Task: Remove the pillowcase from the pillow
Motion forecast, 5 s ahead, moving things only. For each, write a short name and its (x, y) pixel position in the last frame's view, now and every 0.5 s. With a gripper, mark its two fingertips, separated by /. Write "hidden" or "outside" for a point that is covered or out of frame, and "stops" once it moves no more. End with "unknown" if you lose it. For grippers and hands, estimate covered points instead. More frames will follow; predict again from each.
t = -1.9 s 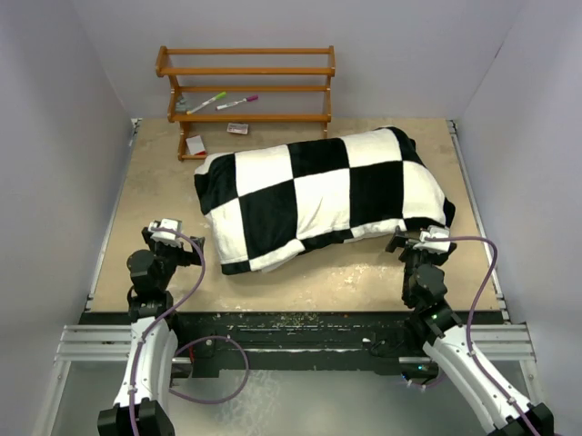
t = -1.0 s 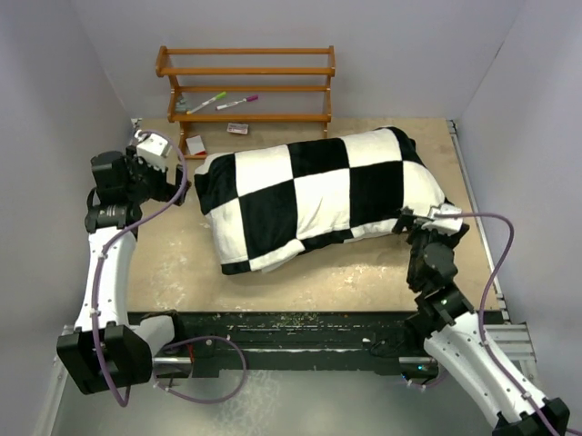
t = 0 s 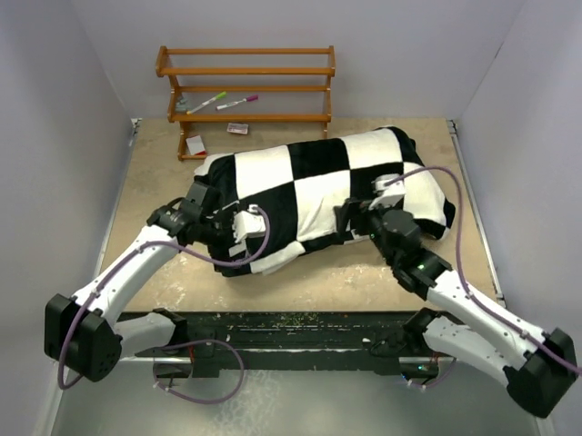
black-and-white checkered pillowcase: (318, 195) (320, 195) (323, 192) (325, 188) (329, 189) (340, 188) (347, 188) (345, 188) (329, 177) (285, 157) (258, 145)
white pillow: (318, 195) (320, 195) (323, 192) (325, 189) (329, 189) (344, 188) (355, 187) (353, 187) (336, 178) (290, 160) (261, 150)
robot's left gripper: (236, 235)/(241, 266) (225, 239)/(229, 257) (236, 223)/(236, 223) (237, 221)/(237, 221) (239, 213)/(239, 213) (210, 191)/(226, 226) (226, 208)/(234, 243) (246, 196)/(252, 226) (244, 173)/(244, 173) (196, 91)/(196, 92) (229, 92)/(230, 92)
robot's right gripper: (336, 206)/(368, 201) (294, 251)/(323, 233) (285, 271)/(311, 246) (268, 258)/(287, 229) (254, 223)/(267, 201) (287, 180)/(287, 179) (301, 185)/(301, 185) (299, 186)/(299, 185) (299, 153)/(300, 152) (276, 94)/(288, 89) (334, 124)/(368, 129)

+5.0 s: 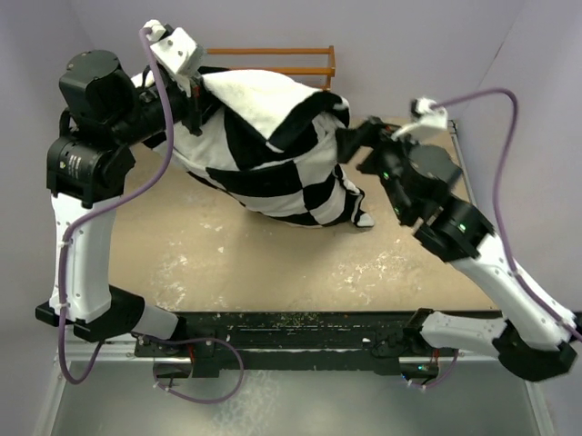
black-and-white checkered pillowcase: (259, 145) (277, 142) (276, 140) (272, 139) (269, 140) (267, 141) (262, 137) (248, 128) (233, 119) (226, 120) (224, 122)
white pillow: (262, 150) (279, 147) (277, 146) (274, 146) (271, 147) (269, 147) (265, 145) (254, 138) (244, 130) (238, 131) (236, 132)
robot's left gripper: (231, 92)/(232, 92) (263, 77)/(264, 77) (263, 77)/(264, 78) (261, 78)/(261, 78) (252, 78)/(252, 79) (248, 79)/(249, 79) (249, 80)/(249, 80) (230, 63)/(261, 94) (192, 88)/(230, 136) (229, 110)/(251, 150) (223, 102)/(228, 109)
robot's right gripper: (338, 128)/(372, 133) (333, 156)/(360, 160) (300, 159)/(322, 163) (316, 186)/(335, 189) (345, 162)/(374, 155) (278, 164)/(314, 145) (285, 160)/(325, 136) (279, 138)/(280, 137) (262, 113)/(263, 113) (245, 116)/(245, 115) (241, 122)/(241, 122)

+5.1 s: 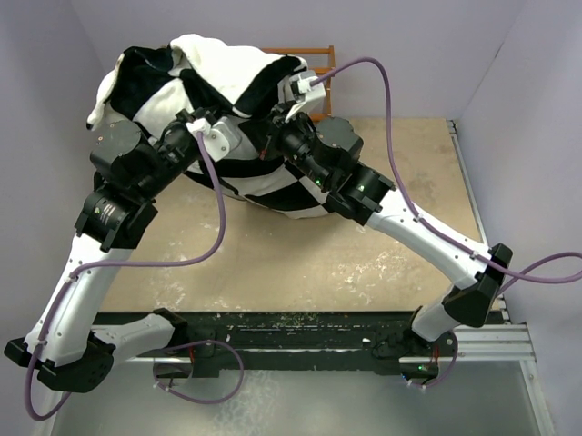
black-and-white checkered pillowcase: (224, 123) (223, 129) (244, 150) (255, 155) (259, 162) (266, 159) (266, 161) (264, 152) (253, 154) (250, 166) (248, 173)
white pillow: (236, 133) (232, 139) (246, 157) (252, 166) (255, 170) (270, 160) (267, 157) (265, 142) (253, 144) (248, 157) (246, 163)
robot's left gripper: (223, 103)/(227, 108) (226, 99)/(229, 102) (226, 101)/(226, 101) (222, 86)/(222, 86) (233, 91)/(237, 94) (199, 94)/(199, 94) (165, 105)/(201, 126) (163, 105)/(197, 135) (162, 68)/(197, 110) (187, 95)/(205, 121) (185, 107)/(189, 112)
robot's right gripper: (241, 123)/(241, 123) (228, 148)/(228, 148) (221, 194)/(222, 194) (267, 216)/(267, 216) (254, 233)/(255, 232) (334, 194)/(335, 193) (337, 173)/(338, 172) (333, 133)/(333, 133) (304, 137)/(304, 137) (298, 149)/(298, 149) (301, 158)/(301, 158)

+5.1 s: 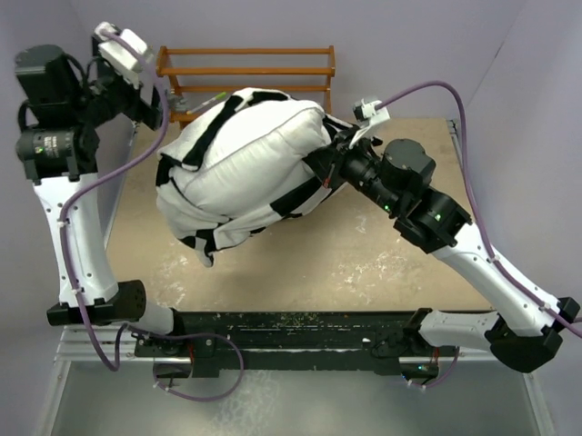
black-and-white checkered pillowcase: (247, 175) (246, 167) (249, 167) (248, 168) (253, 159) (259, 149) (265, 147) (280, 148) (294, 154) (289, 153) (273, 159)
white pillow: (246, 164) (246, 155) (248, 158) (249, 163) (254, 149) (259, 133) (268, 127) (286, 119) (300, 116) (294, 115) (271, 120)
robot's left gripper: (146, 68)/(180, 97) (168, 121)/(195, 174) (186, 129)/(193, 141) (170, 109)/(174, 114) (150, 112)/(182, 128) (139, 124)/(176, 153) (187, 169)/(193, 174) (197, 172)/(197, 172) (204, 185)/(224, 198) (178, 104)/(207, 144) (207, 130)/(214, 138)
robot's right gripper: (304, 151)/(305, 151) (301, 142)/(302, 142) (303, 144)/(303, 144) (306, 152)/(307, 152) (312, 140)/(312, 140) (324, 119)/(324, 119) (328, 116)/(329, 116) (361, 100)/(361, 100) (371, 98)/(372, 99) (343, 99)/(343, 99) (322, 111)/(322, 111)

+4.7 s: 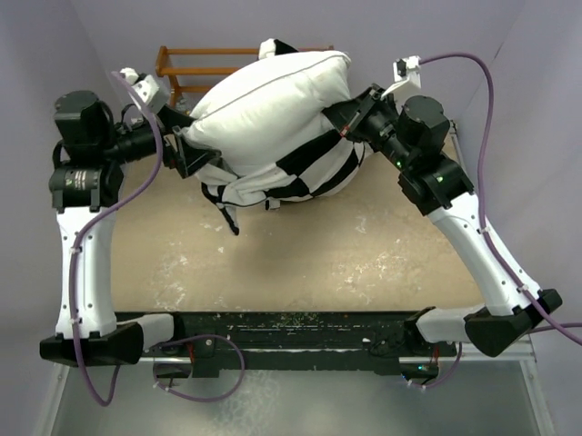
black-and-white checkered pillowcase: (280, 153) (267, 164) (227, 201) (199, 236) (208, 243) (204, 243) (234, 221) (255, 207) (256, 208) (259, 222) (259, 223)
white pillow: (277, 123) (265, 118) (235, 149) (219, 183) (231, 193) (225, 197) (255, 175) (277, 161) (278, 160) (289, 159) (283, 153)
robot's left gripper: (201, 122)/(221, 150) (199, 108)/(200, 108) (157, 47)/(157, 47) (211, 90)/(211, 90) (229, 112)/(229, 112) (227, 125)/(227, 125) (201, 97)/(223, 142) (202, 128)/(224, 161) (212, 144)/(212, 145) (214, 185)/(214, 186) (182, 162)/(198, 197)
robot's right gripper: (326, 105)/(327, 105) (312, 108)/(313, 108) (300, 109)/(316, 109) (305, 108)/(334, 84) (247, 130)/(266, 95) (239, 151)/(242, 132) (279, 89)/(279, 88) (288, 86)/(289, 85) (290, 82)/(291, 81) (318, 77)/(319, 77) (304, 63)/(305, 63)

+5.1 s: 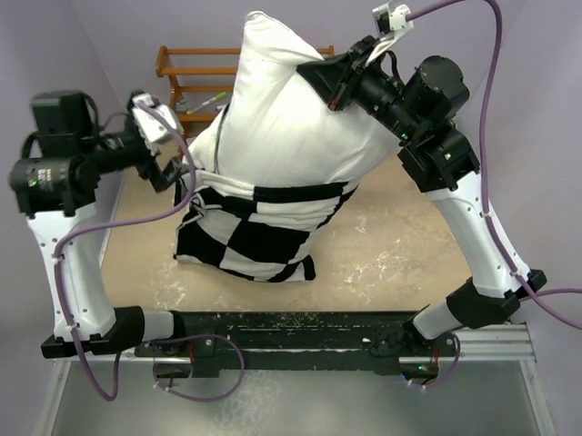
black-and-white checkered pillowcase: (258, 223) (240, 228) (243, 231) (243, 230) (240, 231) (237, 232) (235, 238) (225, 247) (213, 249) (225, 221) (234, 211)
white pillow: (281, 152) (251, 164) (253, 168) (258, 161) (256, 161) (254, 163) (253, 163) (248, 163) (239, 157) (244, 131) (256, 143)
robot's left gripper: (175, 127)/(196, 168) (187, 77)/(209, 113) (226, 102)/(229, 110) (225, 100)/(226, 102) (215, 103)/(217, 106) (214, 105)/(216, 108) (213, 103)/(215, 105) (205, 97)/(208, 99) (202, 85)/(204, 87) (207, 56)/(210, 58) (226, 102)/(227, 105)
robot's right gripper: (301, 63)/(302, 62) (239, 87)/(240, 86) (225, 85)/(227, 83) (330, 104)/(358, 91) (327, 169)/(342, 169) (318, 166)/(320, 166) (318, 199)/(318, 199) (289, 236)/(289, 236) (296, 211)/(315, 212) (348, 71)/(389, 57) (250, 120)/(279, 77)

